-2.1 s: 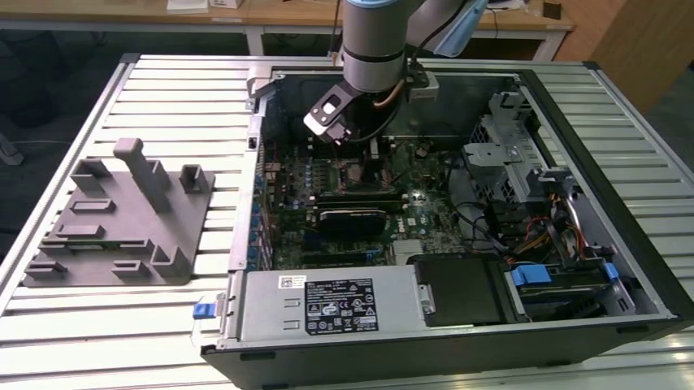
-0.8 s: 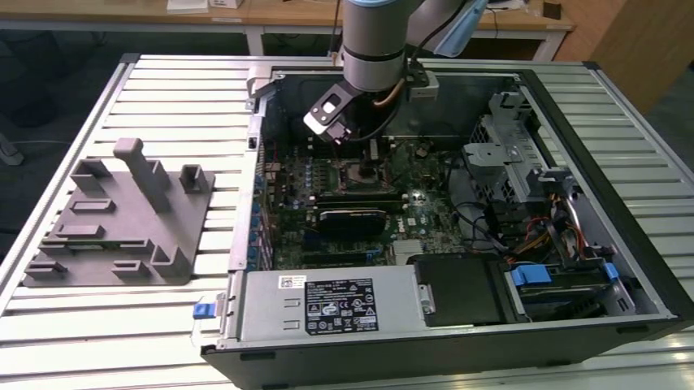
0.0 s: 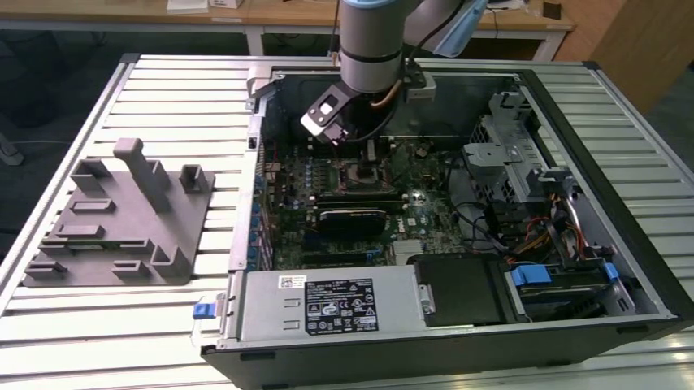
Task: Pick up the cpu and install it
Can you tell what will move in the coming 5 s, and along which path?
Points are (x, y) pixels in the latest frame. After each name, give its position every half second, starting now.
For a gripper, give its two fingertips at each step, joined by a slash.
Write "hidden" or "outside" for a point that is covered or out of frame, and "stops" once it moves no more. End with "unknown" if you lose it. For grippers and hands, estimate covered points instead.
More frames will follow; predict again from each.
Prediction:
gripper: (364, 174)/(364, 173) (363, 175)/(363, 174) (363, 175)/(363, 174) (363, 175)/(363, 175) (363, 175)/(363, 175) (364, 173)/(364, 173) (364, 168)/(364, 168) (365, 163)/(365, 162) stops

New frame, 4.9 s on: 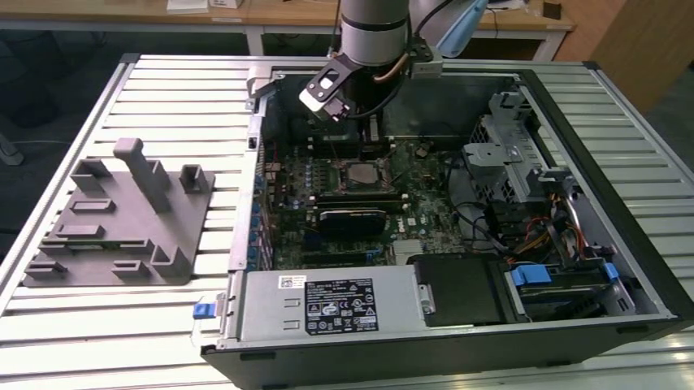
gripper: (366, 158)/(366, 158) (366, 158)/(366, 158) (365, 158)/(365, 157) (366, 152)/(366, 152) (366, 147)/(366, 147) (366, 146)/(366, 146) (372, 146)/(372, 146) (383, 146)/(383, 146) (394, 146)/(394, 146) (403, 146)/(403, 146) (410, 146)/(410, 146)

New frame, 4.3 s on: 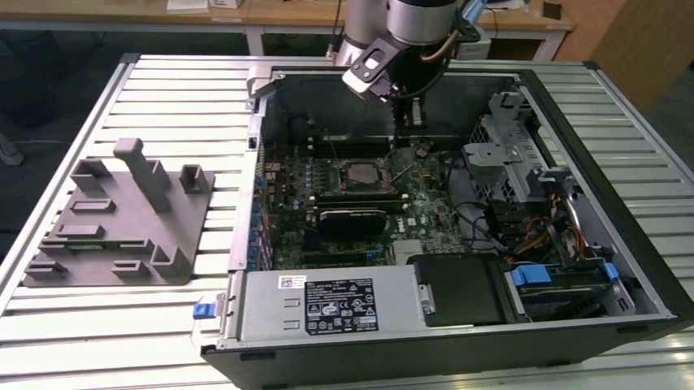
metal CPU socket retention frame: (399, 163) (399, 163) (399, 163) (399, 163) (399, 163) (399, 163) (399, 163) (397, 162) (393, 160) (390, 159) (385, 160)
gripper: (400, 146)/(400, 146) (407, 146)/(407, 146) (415, 146)/(415, 146) (423, 146)/(423, 146) (426, 149)/(426, 148) (425, 153)/(425, 153) (423, 156)/(423, 156) (417, 157)/(417, 157) (410, 158)/(410, 157) (402, 158)/(402, 158) (395, 159)/(395, 159)

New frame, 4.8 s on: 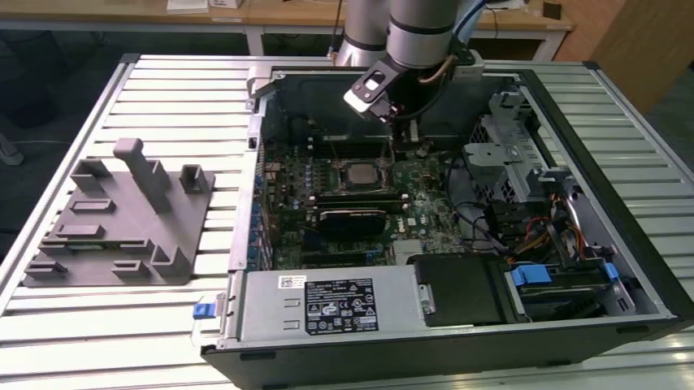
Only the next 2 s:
metal CPU socket retention frame: (387, 158) (381, 162) (375, 165) (369, 169) (363, 172)

